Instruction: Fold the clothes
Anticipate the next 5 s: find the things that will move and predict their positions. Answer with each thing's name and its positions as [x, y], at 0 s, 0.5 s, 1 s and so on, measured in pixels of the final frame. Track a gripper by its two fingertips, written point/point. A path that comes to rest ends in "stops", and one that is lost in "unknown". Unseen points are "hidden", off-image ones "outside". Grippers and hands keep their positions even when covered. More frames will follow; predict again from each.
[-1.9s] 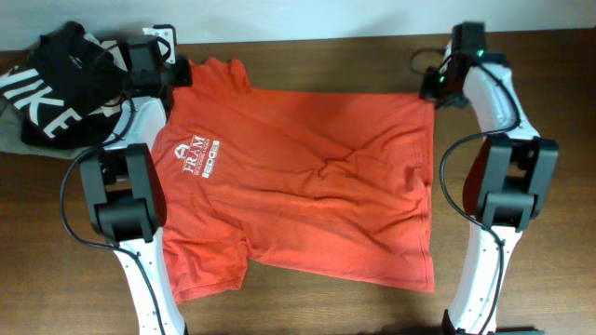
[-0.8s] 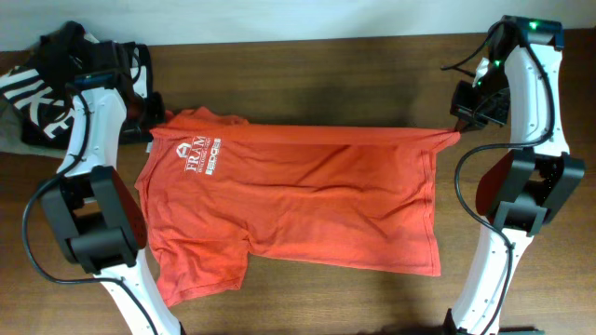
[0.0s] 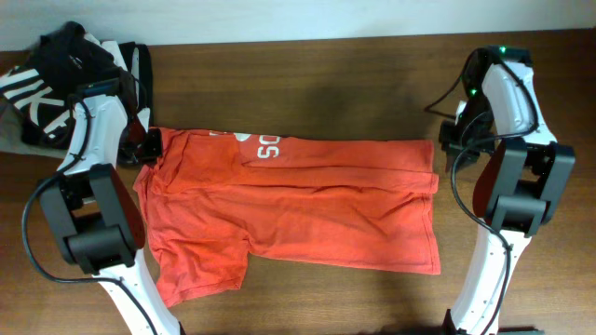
robot's left gripper: [143, 168]/[154, 166] [162, 157]/[165, 157] [203, 169]/[203, 169] [180, 171]/[180, 171] [151, 140]/[166, 137] [160, 143]/[203, 133] [124, 202]/[175, 181] [120, 265]/[151, 226] [159, 289]/[174, 267] [165, 282]/[169, 277] [167, 281]/[170, 276]
robot's right gripper: [446, 173]/[452, 174] [442, 179]/[454, 182] [408, 174]/[409, 174] [427, 181]/[427, 181] [447, 138]/[466, 144] [423, 113]/[468, 128] [417, 174]/[467, 184] [414, 153]/[463, 162] [414, 167]/[462, 179] [401, 247]/[442, 270] [409, 265]/[416, 269]

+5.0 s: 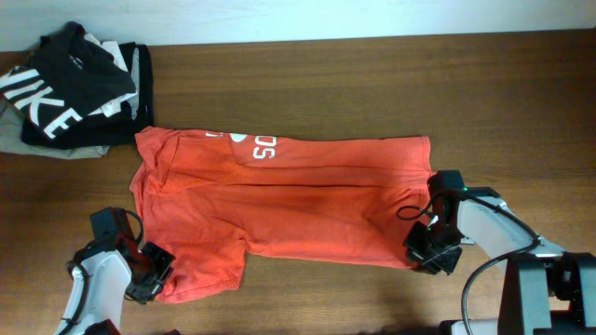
red t-shirt: [277, 203] [274, 195] [274, 180] [281, 169] stops
robot's left gripper: [167, 281]/[170, 276] [179, 270]/[179, 270] [153, 189]/[153, 189] [154, 143]/[154, 143] [155, 132]/[155, 132] [139, 134]/[161, 119] [200, 162]/[200, 162] [158, 172]/[158, 172] [124, 173]/[162, 151] [133, 186]/[170, 164] [133, 187]/[170, 164]
robot's right gripper: [409, 265]/[416, 269] [413, 241]/[413, 241] [418, 187]/[418, 187] [423, 170]/[423, 170] [421, 156]/[421, 157] [410, 135]/[448, 155] [402, 165]/[402, 165] [412, 175]/[412, 175] [444, 119]/[486, 137] [427, 163]/[457, 178] [394, 167]/[419, 177]

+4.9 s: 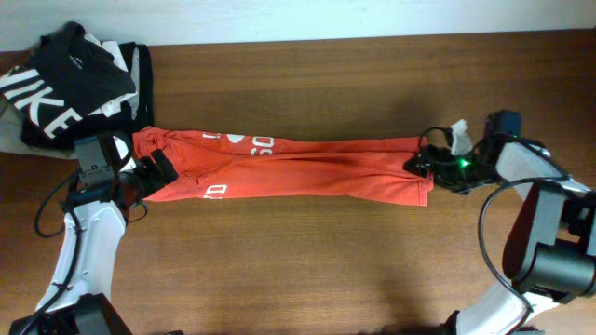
red t-shirt: [280, 167] [288, 170] [295, 171] [285, 170] [282, 170] [282, 170] [282, 170] [282, 170] [284, 170] [226, 169] [247, 168]
robot's left gripper: [133, 186]/[170, 164] [134, 189]/[171, 166] [134, 189]/[171, 166] [134, 189]/[170, 166] [134, 189]/[170, 166] [135, 178]/[172, 157] [154, 158]/[188, 144] [169, 162]/[194, 148] [208, 164]/[214, 161] [147, 156]/[147, 156] [213, 124]/[213, 124]
robot's right gripper: [404, 168]/[431, 180] [415, 182]/[415, 182] [437, 159]/[437, 159] [343, 170]/[344, 170] [309, 178]/[328, 175] [419, 124]/[456, 143] [486, 135]/[518, 165] stops

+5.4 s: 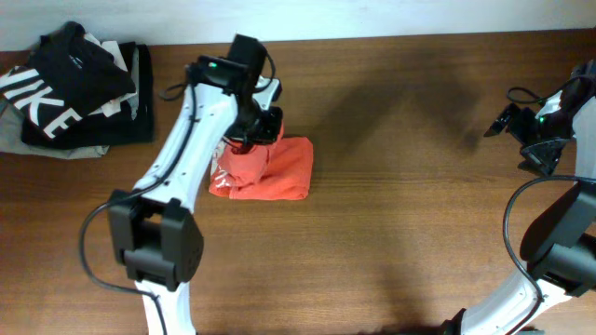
red t-shirt: [264, 167] [267, 169] [270, 171] [272, 173] [272, 173] [271, 173] [271, 173] [271, 173] [284, 175] [311, 180] [241, 119]
robot's left gripper: [271, 140]/[271, 140] [277, 153]/[317, 159] [265, 137]/[304, 137] [322, 148]/[357, 155] [314, 147]/[353, 159] [300, 178]/[339, 188] [330, 196]/[368, 211] [195, 109]/[238, 108] [230, 164]/[250, 151] [274, 168]/[280, 165] [207, 112]/[207, 112]

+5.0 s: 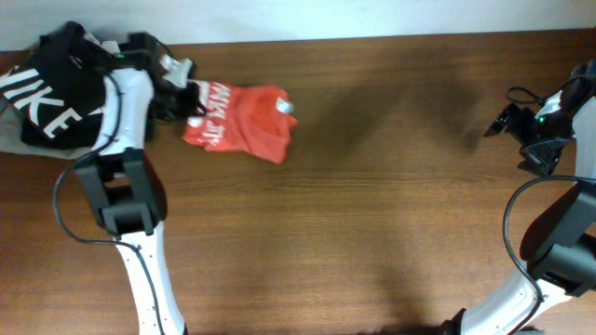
red t-shirt: [241, 119] [139, 68] [85, 56] [71, 69] [71, 73] [71, 74] stops
robot's left gripper: [207, 112]/[207, 112] [118, 58]/[119, 58] [36, 54]/[37, 53] [26, 85]/[30, 82] [14, 78]/[20, 72] [80, 67]/[80, 67] outside/[45, 6] [22, 83]/[69, 47] stops
robot's right gripper: [485, 135]/[518, 165] [485, 135]/[518, 165] [485, 135]/[518, 165] [485, 135]/[518, 165] [485, 135]/[518, 165] [485, 135]/[518, 165] [484, 135]/[516, 166] [435, 156]/[472, 173] [434, 189]/[478, 187] [385, 223]/[427, 190] [402, 208]/[449, 195]

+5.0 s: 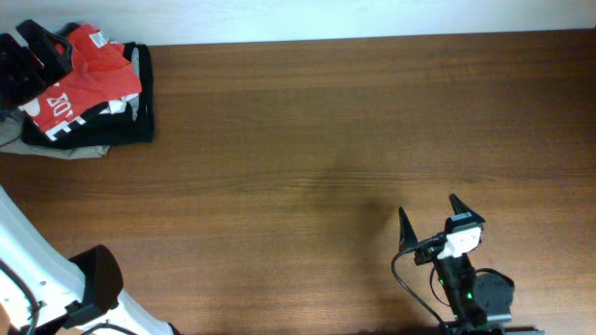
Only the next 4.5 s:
robot's left gripper: [23, 83]/[70, 47] [23, 83]/[70, 47] [23, 83]/[70, 47] [24, 83]/[71, 46] [142, 205]/[189, 180] [146, 231]/[191, 213] [119, 206]/[166, 192] [118, 226]/[166, 209] stops

